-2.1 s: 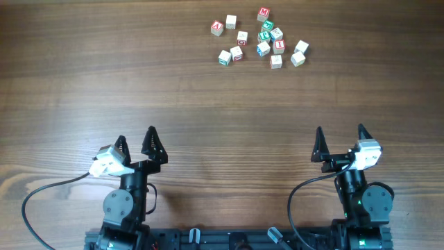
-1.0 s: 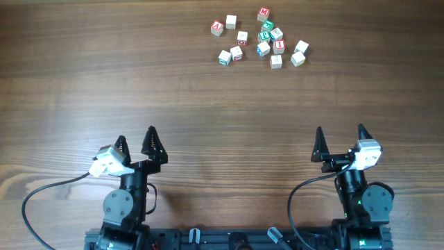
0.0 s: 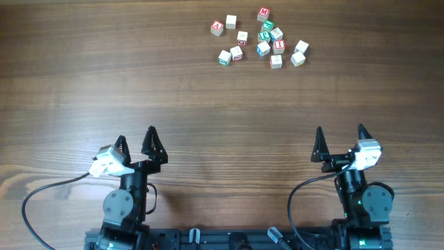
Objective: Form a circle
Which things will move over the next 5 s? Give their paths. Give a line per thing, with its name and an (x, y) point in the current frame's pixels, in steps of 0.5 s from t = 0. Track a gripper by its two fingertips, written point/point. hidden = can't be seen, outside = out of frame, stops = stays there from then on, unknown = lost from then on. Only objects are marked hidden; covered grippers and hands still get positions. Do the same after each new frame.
robot's left gripper: (123, 136)/(152, 128) (134, 131)/(165, 130) (132, 110)/(169, 109) (149, 102)/(184, 100) (153, 89)/(188, 86) (159, 68)/(194, 65) (160, 60)/(195, 57) (181, 55)/(215, 55) (205, 20)/(241, 26) (215, 46)/(245, 50) (206, 45)/(231, 49)

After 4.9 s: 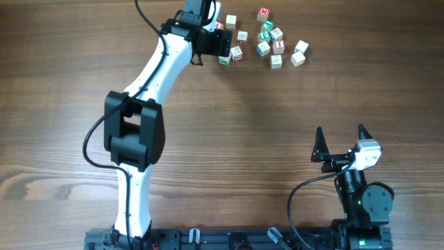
white block with green side: (225, 58) hidden hidden hidden hidden hidden (227, 108) stops
robot's left gripper: (204, 42)/(231, 46) (209, 57)/(230, 63) (217, 54)/(225, 57) (214, 56)/(221, 58) (225, 74)/(231, 76) (227, 106)/(233, 109) (218, 103)/(242, 112) (215, 73)/(246, 87) (113, 77)/(151, 66) (114, 90)/(146, 73) (123, 113)/(153, 97)
robot's right gripper: (320, 128)/(358, 125) (320, 128)/(358, 125) (320, 128)/(358, 125) (320, 128)/(358, 125) (320, 128)/(358, 125) (320, 128)/(358, 125) (320, 128)/(358, 125) (320, 128)/(358, 125) (320, 127)/(358, 124) (312, 131)/(317, 132) (300, 86)/(319, 101)

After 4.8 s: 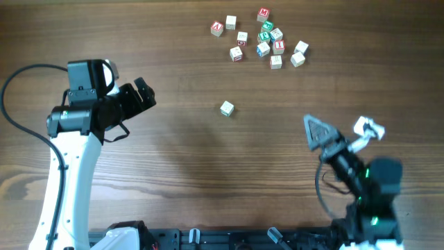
white block with blue side: (263, 49) (263, 49) (263, 49) hidden hidden hidden hidden hidden hidden hidden (252, 92)
robot's left gripper: (122, 108)/(152, 92) (123, 121)/(154, 106) stops
robot's right gripper: (307, 116)/(317, 124) (273, 39)/(304, 46) (251, 42)/(278, 42) (245, 49)/(268, 46) (255, 48)/(262, 47) (264, 45)/(272, 44) (240, 85)/(247, 83) (244, 89)/(254, 85) (234, 76)/(264, 67) (240, 19)/(272, 20) (241, 31)/(263, 45)

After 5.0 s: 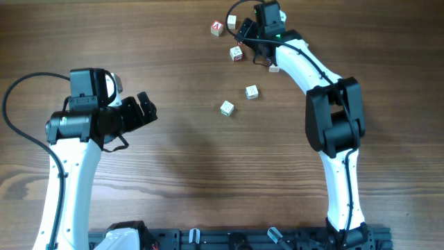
robot's right gripper: (241, 31)/(263, 45) (253, 27)/(266, 42) (259, 32)/(266, 37) (265, 34)/(273, 36) (219, 68)/(228, 69) (225, 87)/(233, 91) (229, 85)/(237, 89) (231, 89)/(239, 93) (232, 91)/(241, 96) stops

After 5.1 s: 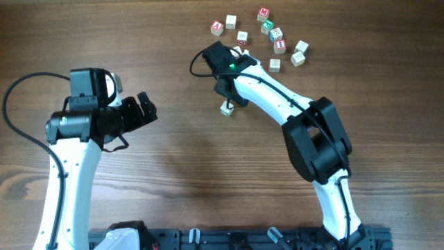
robot's right gripper: (229, 88)/(243, 95) (218, 85)/(246, 99) (225, 72)/(252, 94) (246, 68)/(265, 92) (251, 80)/(268, 105) (259, 77)/(277, 102) (261, 76)/(279, 101) (258, 74)/(276, 99) (254, 81)/(269, 101) (254, 83)/(266, 100) (254, 85)/(263, 98)

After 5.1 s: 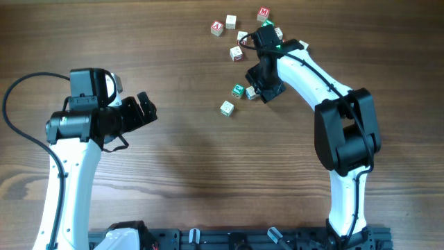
white block with green side: (227, 108) (227, 108) (227, 108) (227, 108) (227, 108) (227, 108) (227, 108) (227, 108) hidden hidden (236, 111)
robot's right gripper: (253, 85)/(263, 98) (254, 87)/(261, 96) (254, 86)/(260, 94) (253, 86)/(259, 95) (253, 85)/(258, 93) (252, 84)/(258, 93) (252, 80)/(268, 100) (209, 96)/(238, 111) (222, 106)/(236, 114) (224, 108)/(231, 111) (232, 112)/(240, 115)

